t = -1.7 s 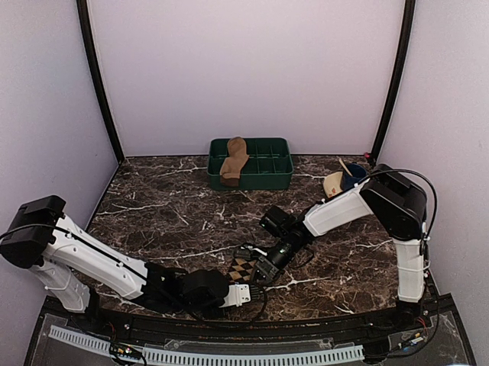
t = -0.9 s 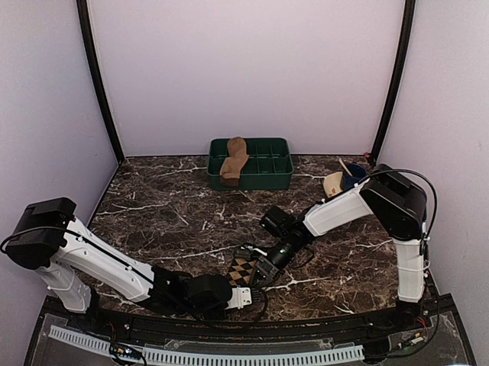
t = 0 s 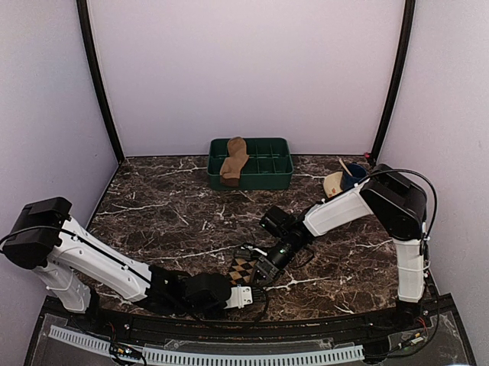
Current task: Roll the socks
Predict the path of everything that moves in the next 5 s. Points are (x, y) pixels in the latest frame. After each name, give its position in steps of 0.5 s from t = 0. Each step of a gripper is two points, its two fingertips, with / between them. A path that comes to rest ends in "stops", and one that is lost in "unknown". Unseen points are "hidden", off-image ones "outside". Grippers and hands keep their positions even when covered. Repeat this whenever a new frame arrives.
robot's left gripper: (238, 289)/(239, 295) (239, 290)/(240, 296) (239, 287)/(240, 295) (239, 286)/(240, 294) (240, 285)/(241, 293) (244, 290)/(244, 290) (244, 290)/(244, 291) (246, 291)/(246, 291) (247, 297)/(247, 298) (245, 297)/(245, 298) (243, 295)/(243, 296)
robot's right gripper: (249, 291)/(249, 291) (249, 291)/(249, 291) (250, 291)/(250, 291) (250, 291)/(250, 291) (250, 291)/(250, 291) (252, 291)/(252, 291) (252, 291)/(253, 291) (256, 285)/(258, 285) (252, 273)/(261, 277) (257, 271)/(268, 272) (273, 258)/(286, 258)

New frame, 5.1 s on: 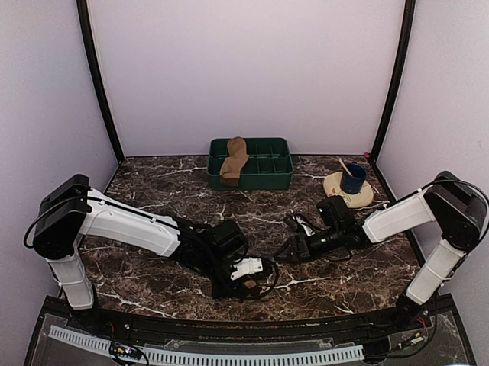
brown argyle sock: (246, 278) (243, 276) (238, 276) (238, 276) (238, 276) (238, 276) (236, 275) (236, 275) (236, 275) (236, 275) hidden
robot's left gripper: (243, 295)/(243, 295) (234, 291)/(234, 291) (232, 290)/(232, 290) stops
robot's right gripper: (276, 257)/(287, 257) (294, 257)/(294, 257) (274, 270)/(274, 270) (268, 263)/(268, 263) (268, 275)/(268, 275) (240, 301)/(242, 295) (239, 303)/(241, 294) (241, 297)/(242, 287) (240, 296)/(240, 285) (238, 295)/(238, 283) (238, 289)/(238, 285)

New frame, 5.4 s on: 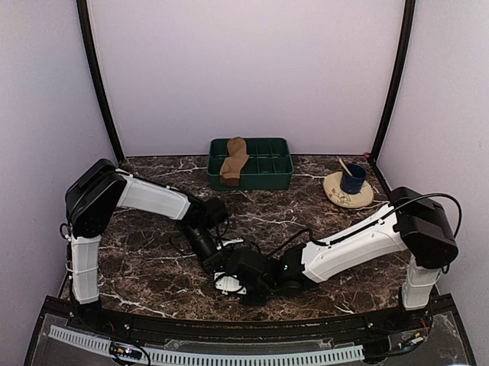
brown argyle sock: hidden hidden (229, 274) (230, 274) (231, 274) (232, 274) (233, 275) (235, 275) (237, 276) (240, 277) hidden
robot's left gripper: (227, 283)/(229, 284) (217, 269)/(221, 272) (204, 247)/(209, 250) (199, 242)/(205, 246) (210, 253)/(215, 260) (220, 272)/(223, 283) (224, 280)/(225, 292) (228, 279)/(228, 291) (229, 285)/(229, 287) stops
robot's right gripper: (237, 288)/(237, 288) (235, 288)/(235, 287) (236, 287)/(236, 287) (239, 286)/(239, 286) (241, 287)/(241, 287) (243, 286)/(243, 286) (244, 287)/(244, 287) (244, 287)/(244, 287) (245, 288)/(245, 288) (246, 289)/(247, 289) (259, 287)/(262, 287)

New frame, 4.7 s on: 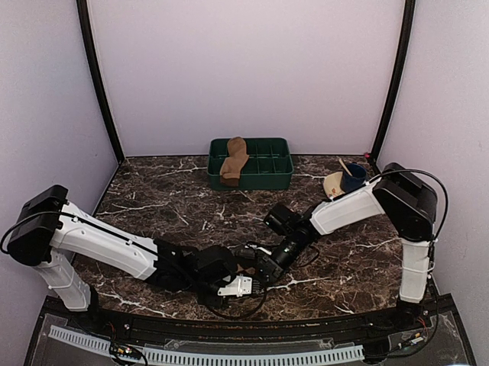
robot's left gripper: (231, 287)/(231, 289) (234, 288)/(234, 290) (238, 287)/(238, 288) (240, 287)/(240, 288) (235, 291)/(235, 292) (233, 291)/(233, 291) (232, 293)/(232, 293) (232, 293)/(232, 293) (232, 293)/(232, 293) (227, 280)/(230, 283) (215, 265)/(221, 271)
robot's right gripper: (252, 290)/(255, 289) (262, 283)/(265, 283) (267, 276)/(271, 274) (271, 271)/(275, 267) (276, 277)/(281, 271) (266, 292)/(271, 282) (249, 301)/(252, 287) (247, 300)/(249, 286) (247, 292)/(248, 288) stops

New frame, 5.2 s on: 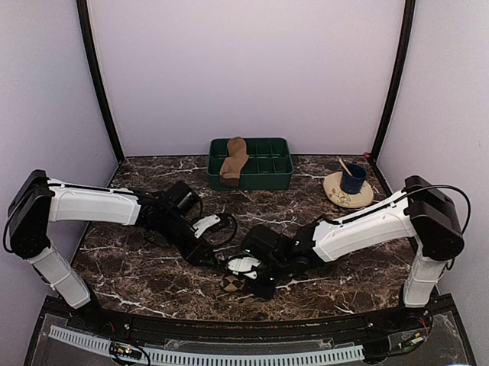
brown argyle sock: (235, 280) (235, 278) (233, 284) (232, 286) (233, 287) (235, 287) (241, 288) (246, 285) stops
robot's left gripper: (211, 259)/(217, 265) (209, 258)/(214, 266) (218, 273)/(221, 285) (222, 285)/(224, 298) (227, 287)/(228, 301) (230, 294)/(230, 295) (232, 293)/(232, 295) (236, 291)/(236, 292) (239, 292)/(239, 293) stops
robot's right gripper: (245, 291)/(245, 290) (243, 291)/(244, 290) (243, 297)/(243, 297) (243, 297)/(243, 297) (243, 297)/(243, 297) (243, 297)/(243, 297) (250, 297)/(253, 295) (265, 292)/(268, 290) (280, 278)/(285, 275) (279, 286)/(285, 277) (256, 301)/(261, 288)

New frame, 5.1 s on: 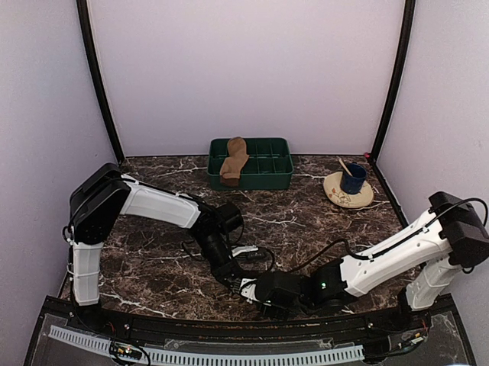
brown argyle sock: (249, 287) hidden hidden hidden (239, 285) (236, 282) (234, 282) (234, 283) (235, 284) hidden hidden
robot's left gripper: (240, 293)/(240, 293) (240, 293)/(240, 293) (240, 293)/(240, 294) (229, 282)/(232, 286) (220, 272)/(224, 277) (210, 252)/(215, 258) (214, 260)/(219, 268) (222, 269)/(226, 282) (228, 277)/(231, 292) (232, 279)/(233, 295) (235, 286)/(236, 293)
robot's right gripper: (256, 302)/(261, 287) (255, 302)/(257, 287) (255, 292)/(256, 290) (252, 290)/(252, 289) (251, 290)/(252, 288) stops

